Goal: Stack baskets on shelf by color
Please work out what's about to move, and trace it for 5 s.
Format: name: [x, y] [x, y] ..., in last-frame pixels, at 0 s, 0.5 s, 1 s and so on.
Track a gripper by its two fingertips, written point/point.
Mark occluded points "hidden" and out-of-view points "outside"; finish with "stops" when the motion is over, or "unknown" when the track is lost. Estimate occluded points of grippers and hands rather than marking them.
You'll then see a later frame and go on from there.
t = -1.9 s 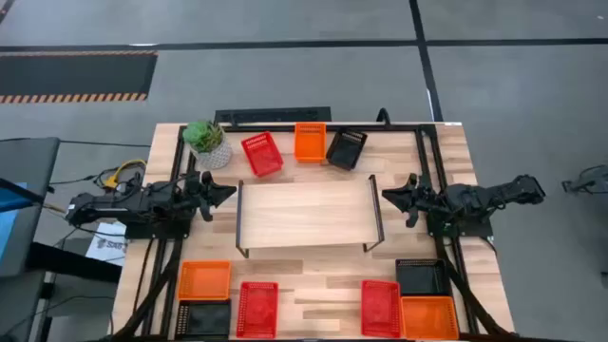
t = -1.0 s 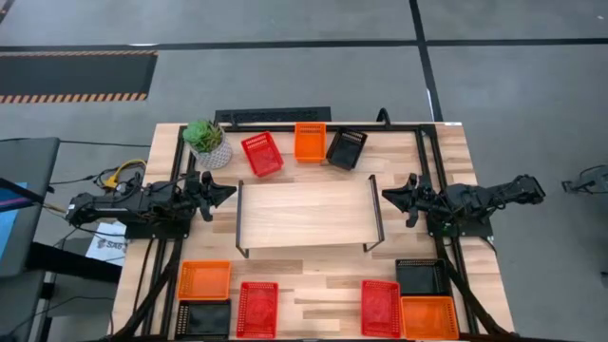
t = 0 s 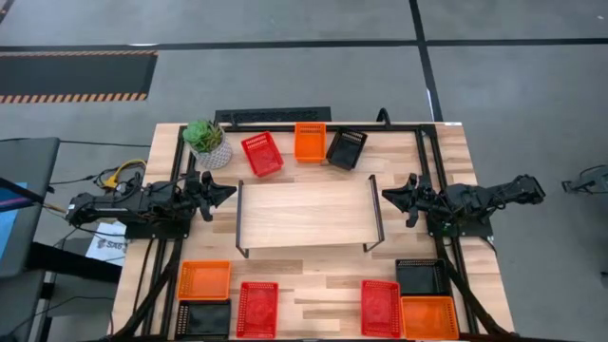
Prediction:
robot's left gripper: [237, 189]/[237, 189] [236, 186]/[236, 186] [234, 179]/[234, 179] [229, 170]/[229, 170] [215, 151]/[211, 151] [220, 148]/[222, 148] [220, 152]/[223, 153] stops
robot's right gripper: [381, 193]/[381, 190] [381, 193]/[381, 190] [381, 193]/[382, 190] [383, 190]/[382, 188] [409, 158]/[407, 156] [384, 129]/[393, 120] [301, 122]/[311, 113] [275, 139]/[285, 131] [272, 156]/[281, 148] [280, 160]/[290, 153] [279, 162]/[289, 156]

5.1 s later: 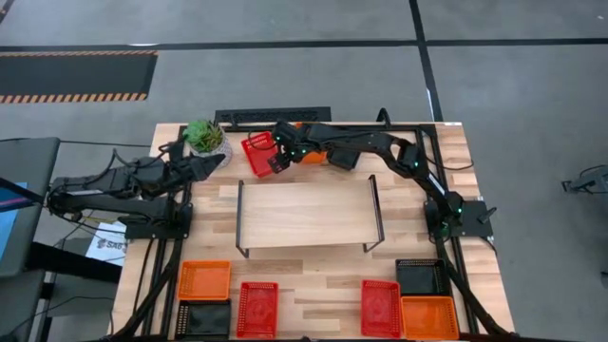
red plastic basket: [262, 154] [262, 154] [263, 155] [263, 155] [264, 155] [265, 155] [267, 155] [270, 155] [276, 158] [283, 143] [277, 110]
orange plastic basket: [310, 142] [310, 142] [310, 142] [310, 142] [310, 142] [310, 142] [310, 142] [311, 142] [317, 143] [327, 146] [331, 147]
black plastic basket: [346, 149] [346, 149] [346, 149] [346, 149] [346, 149] [346, 149] [346, 149] [347, 149] [352, 148] [362, 148] [367, 148]
robot's left gripper: [222, 155]/[225, 155] [225, 157]/[228, 157] [225, 158]/[228, 157] [226, 160]/[229, 160] [226, 162]/[229, 162] [242, 165]/[248, 168] [253, 144]/[261, 149] [257, 152]/[264, 158] [258, 152]/[258, 153] [263, 145]/[263, 145] [253, 107]/[253, 107]
robot's right gripper: [278, 164]/[288, 158] [276, 161]/[287, 158] [272, 164]/[284, 162] [272, 169]/[283, 169] [266, 166]/[277, 167] [276, 155]/[288, 152] [299, 132]/[312, 128] [305, 137]/[318, 131] [305, 137]/[318, 131] [305, 137]/[318, 131] [299, 130]/[312, 126]

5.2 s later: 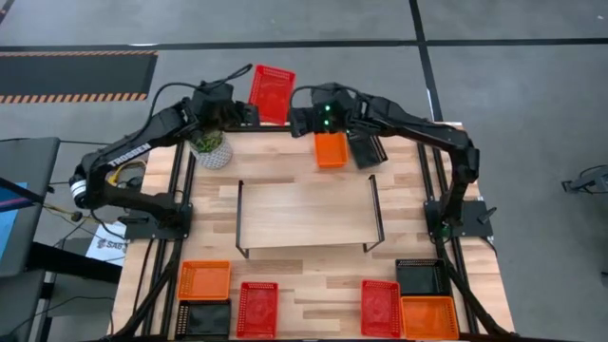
red plastic basket: [272, 94] [282, 100] [288, 105] [286, 124] [275, 164] [264, 204] [262, 217] stops
robot's left gripper: [250, 105]/[250, 105] [262, 111]/[262, 111] [267, 114]/[267, 114] [259, 123]/[268, 128] [211, 115]/[217, 120] [187, 127]/[192, 133] [186, 138]/[193, 144] [187, 138]/[193, 144] [188, 140]/[194, 147] [190, 149]/[195, 156] [190, 149]/[196, 155]
robot's right gripper: [291, 118]/[304, 115] [292, 109]/[304, 106] [299, 109]/[304, 108] [309, 100]/[310, 100] [297, 145]/[297, 145] [277, 202]/[278, 202] [274, 217]/[275, 216] [274, 213]/[278, 213] [273, 211]/[284, 209] [288, 193]/[300, 191] [338, 160]/[352, 159]

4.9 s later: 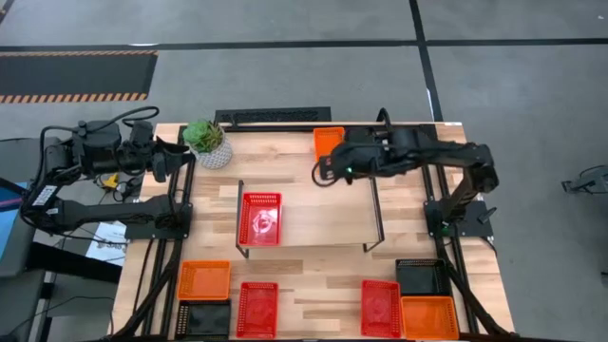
robot's left gripper: [190, 149]/[195, 156] [195, 160]/[198, 167] [192, 153]/[198, 156] stops
robot's right gripper: [332, 164]/[344, 163] [315, 202]/[328, 198] [319, 290]/[331, 283] [284, 311]/[296, 308] [273, 296]/[285, 295] [265, 297]/[276, 296] [263, 300]/[274, 298] [273, 296]/[284, 293] [278, 295]/[289, 293] [276, 297]/[287, 294] [275, 299]/[284, 297]

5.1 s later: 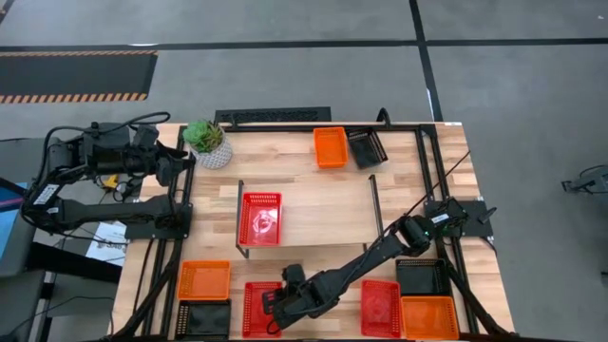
red plastic basket: [262, 310] [264, 314] [253, 290] [256, 233] [254, 218] [256, 221] [258, 223] [259, 220] [260, 219] [260, 219] [259, 213]
robot's right gripper: [277, 299]/[285, 297] [279, 299]/[280, 299] [260, 294]/[261, 294] [277, 196]/[277, 196] [273, 203]/[274, 202] [273, 206]/[275, 205] [274, 208]/[277, 208] [272, 203]/[278, 202] [266, 203]/[276, 202] [271, 252]/[276, 248] [268, 250]/[272, 248]

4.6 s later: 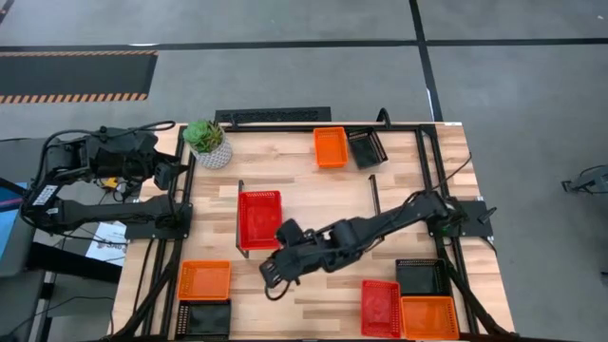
red plastic basket: [260, 219] [258, 212] [257, 207] [257, 207] [259, 214] stops
robot's right gripper: [269, 258]/[274, 254] [267, 245]/[271, 242] [254, 211]/[257, 208] [257, 174]/[259, 172] [259, 180]/[260, 180] [266, 199]/[267, 198] [349, 280]/[353, 277] [380, 301]/[392, 289] [385, 305]/[389, 289] [392, 295]/[395, 280] [388, 286]/[390, 272]

